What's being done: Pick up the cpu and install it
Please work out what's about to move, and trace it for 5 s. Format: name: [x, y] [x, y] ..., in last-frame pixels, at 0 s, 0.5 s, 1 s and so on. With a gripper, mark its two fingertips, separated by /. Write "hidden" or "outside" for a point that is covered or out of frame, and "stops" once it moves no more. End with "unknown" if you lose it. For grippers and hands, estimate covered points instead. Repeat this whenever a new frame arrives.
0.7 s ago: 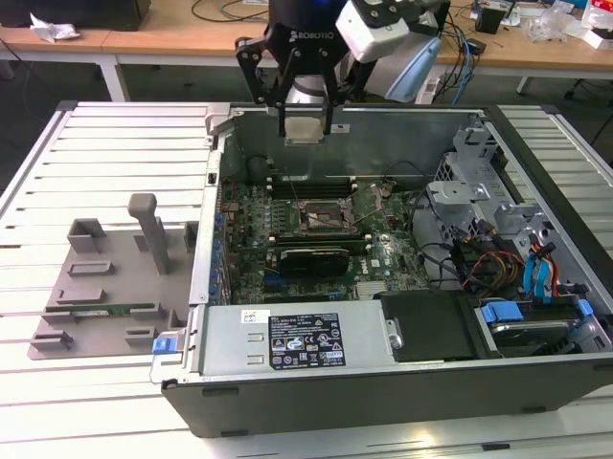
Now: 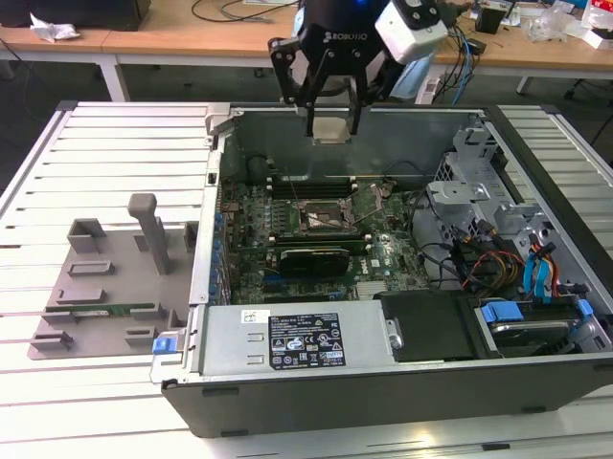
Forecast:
square silver CPU: [331, 130] [337, 135] [344, 140] [352, 144] [360, 149] [366, 155] [366, 159] [364, 164] [361, 172] [360, 177] [360, 178]
gripper: [342, 144]/[306, 147] [353, 148]/[318, 150] [357, 154]/[322, 156] [365, 154]/[331, 156] [371, 159]/[338, 161] [377, 164]/[346, 166] [382, 168]/[351, 170] [376, 172]/[345, 174] [372, 182]/[342, 184] stops

